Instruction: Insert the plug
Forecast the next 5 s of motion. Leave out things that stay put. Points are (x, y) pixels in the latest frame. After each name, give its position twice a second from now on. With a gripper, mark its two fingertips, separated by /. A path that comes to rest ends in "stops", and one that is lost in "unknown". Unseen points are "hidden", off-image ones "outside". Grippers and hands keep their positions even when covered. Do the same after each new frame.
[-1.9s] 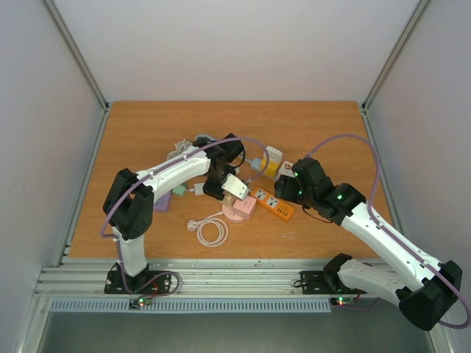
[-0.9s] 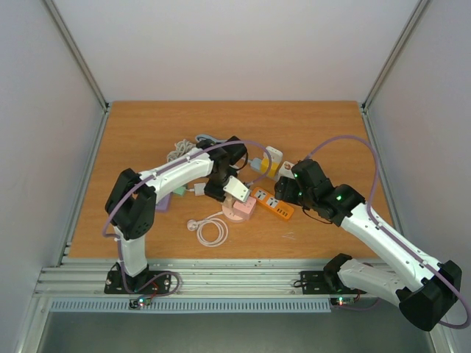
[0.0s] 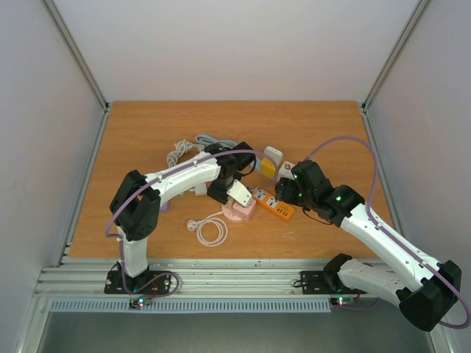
robot's left gripper: (230, 188)/(221, 201) (230, 189)/(221, 202) (232, 188)/(225, 202) (237, 183)/(227, 208) (223, 146)/(230, 176) (194, 160)/(219, 167) (215, 186)/(229, 185) (221, 196)/(231, 196) (225, 196)/(232, 197) (213, 197)/(227, 197) (186, 189)/(199, 183)
robot's right gripper: (275, 190)/(298, 187) (275, 190)/(298, 187) (275, 189)/(298, 187) (275, 189)/(299, 186) (270, 191)/(292, 187) (238, 191)/(251, 183) (235, 195)/(242, 189) (237, 196)/(243, 190) (238, 194)/(244, 188) (239, 185)/(250, 178) (238, 187)/(250, 180)

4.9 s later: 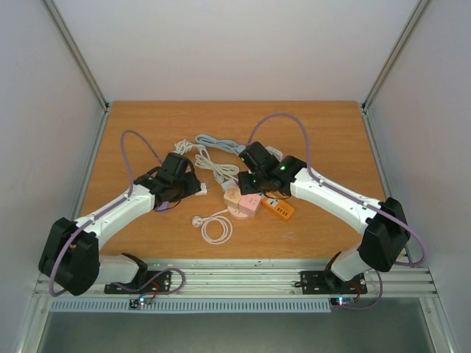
white plug adapter: (200, 189) (200, 189) (200, 189) (201, 189) (201, 188) (203, 181) (206, 173) (213, 180) (212, 183) (211, 183) (204, 178)
robot's left gripper: (187, 189)/(200, 184) (189, 189)/(198, 182) (190, 189)/(200, 180) (187, 186)/(193, 180) (188, 191)/(193, 185) (190, 180)/(190, 180) (198, 159)/(198, 158) (209, 170)/(209, 170) (207, 177)/(217, 171) (211, 186)/(219, 182) (210, 184)/(214, 182)
robot's right gripper: (238, 186)/(250, 179) (239, 189)/(250, 182) (240, 188)/(251, 182) (240, 189)/(251, 182) (239, 189)/(250, 183) (241, 189)/(251, 183) (224, 189)/(238, 172) (210, 194)/(219, 175) (208, 194)/(212, 183) (207, 193)/(210, 181) (207, 198)/(213, 177)

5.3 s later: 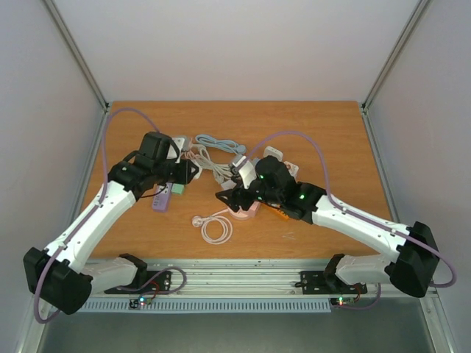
purple power strip: (163, 192) (163, 192) (163, 192) (163, 192) (163, 192) (165, 190) (170, 188) stops
robot's left gripper: (192, 170)/(198, 171) (170, 161)/(176, 163) (166, 167)/(173, 169) (167, 170)/(173, 172) (166, 173)/(172, 174) (168, 175)/(174, 176) (174, 170)/(180, 171) (176, 174)/(182, 173) (171, 183)/(186, 181) (160, 177)/(181, 172) (129, 167)/(152, 161)
robot's right gripper: (218, 198)/(227, 175) (227, 199)/(240, 179) (228, 200)/(241, 180) (230, 201)/(242, 181) (231, 201)/(243, 180) (231, 200)/(244, 180) (231, 200)/(244, 179) (230, 201)/(243, 181) (230, 201)/(243, 182) (227, 189)/(244, 174) (186, 182)/(202, 173)

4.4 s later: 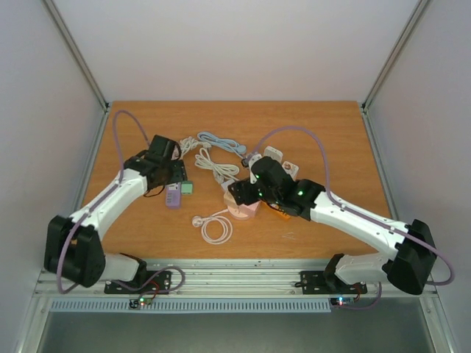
green plug adapter: (186, 188) hidden hidden hidden hidden hidden hidden hidden hidden (208, 149) (211, 152)
robot's left gripper: (163, 177)/(184, 173) (132, 166)/(155, 160) (122, 179)/(146, 173) (119, 178)/(144, 173) (120, 178)/(146, 173) (121, 178)/(146, 173) (121, 178)/(146, 173) (125, 177)/(151, 173) (163, 172)/(184, 177) (174, 155)/(190, 160) (190, 149)/(202, 151)
robot's right gripper: (229, 191)/(246, 176) (191, 179)/(206, 171) (183, 193)/(197, 187) (182, 190)/(196, 184) (180, 191)/(194, 185) (180, 187)/(193, 182) (186, 186)/(196, 182) (188, 176)/(199, 173) (200, 165)/(211, 168) (204, 140)/(213, 147) (210, 145)/(218, 154)

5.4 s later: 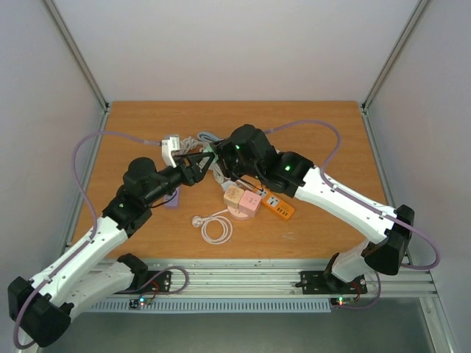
green plug adapter: (210, 154) (209, 155) (199, 163) hidden (173, 185) stops
robot's left gripper: (204, 154)/(214, 156) (211, 157)/(215, 157) (191, 167)/(198, 167) (165, 180)/(172, 181) (172, 182)/(179, 183) (172, 182)/(178, 183) (171, 181)/(177, 182) (171, 182)/(177, 182) (167, 179)/(179, 179) (168, 183)/(178, 183) (171, 183)/(173, 183)
robot's right gripper: (209, 146)/(217, 155) (210, 148)/(218, 157) (233, 140)/(254, 150) (248, 170)/(272, 166) (257, 174)/(282, 168) (261, 174)/(287, 169) (262, 177)/(287, 172) stops

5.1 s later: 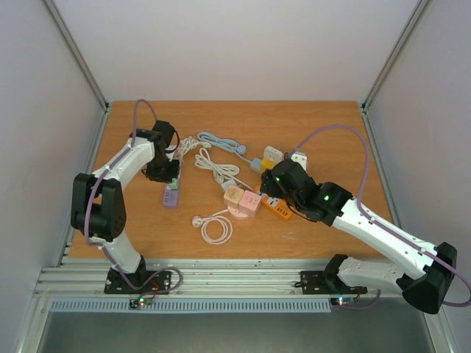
round pink socket with cube adapters: (242, 203) (242, 203) (242, 203) (242, 203) (242, 203) (230, 201) (208, 201) (197, 200) stops
coiled white cord with plug: (213, 228) (213, 228) (213, 228) (213, 228) (213, 228) (208, 230) (193, 232) (185, 233) stops
robot's left gripper: (171, 183)/(172, 183) (170, 182)/(176, 182) (170, 182)/(179, 182) (171, 183)/(177, 183) (165, 178)/(181, 178) (162, 164)/(180, 164) (163, 168)/(181, 167) (162, 167)/(181, 167) stops
robot's right gripper: (261, 178)/(287, 174) (261, 178)/(286, 175) (261, 180)/(286, 176) (263, 190)/(287, 185) (249, 207)/(268, 200) (232, 202)/(246, 197) (211, 201)/(224, 197) (199, 194)/(216, 187) (213, 173)/(235, 166) (214, 183)/(233, 177) (218, 185)/(230, 181)

